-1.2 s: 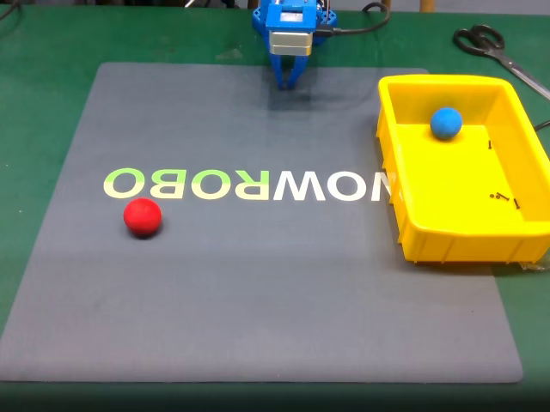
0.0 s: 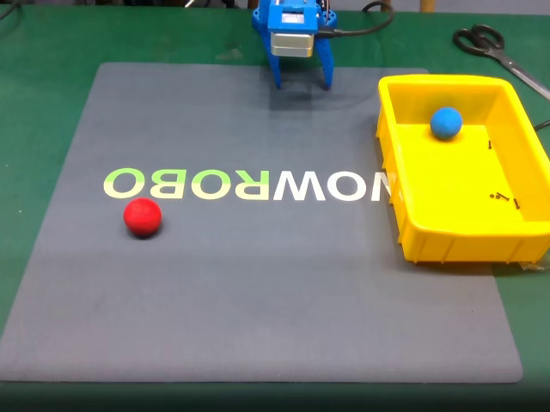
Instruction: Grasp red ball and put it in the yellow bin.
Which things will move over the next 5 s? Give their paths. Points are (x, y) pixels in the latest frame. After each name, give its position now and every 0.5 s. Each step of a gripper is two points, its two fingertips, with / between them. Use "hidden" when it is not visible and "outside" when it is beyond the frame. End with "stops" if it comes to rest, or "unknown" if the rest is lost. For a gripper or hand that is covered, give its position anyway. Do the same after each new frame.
red ball: (143, 216) (143, 216) (143, 216) (143, 216) (143, 216) (143, 216) (143, 216) (137, 216) (140, 196) (261, 124) (438, 81)
blue robot gripper: (279, 88)/(328, 88) (255, 70)/(308, 75) (204, 73)/(260, 87) (163, 110)/(222, 124) (125, 154)/(184, 170) (114, 181)/(174, 199) (116, 205)/(178, 225) (119, 218)/(162, 234) (124, 204)/(156, 218) (243, 135)/(280, 145) (421, 83)/(465, 75)

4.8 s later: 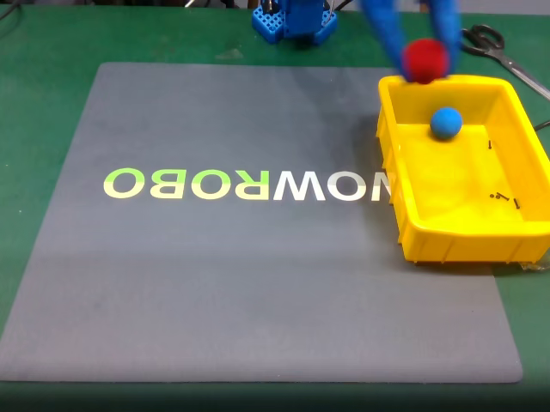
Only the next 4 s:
red ball: (425, 61) (457, 110) (488, 159) (467, 166) stops
blue robot gripper: (408, 81)/(449, 76) (440, 87)/(490, 75) (472, 92)/(531, 75) (473, 90)/(535, 71) outside outside (278, 88)/(287, 87) stops

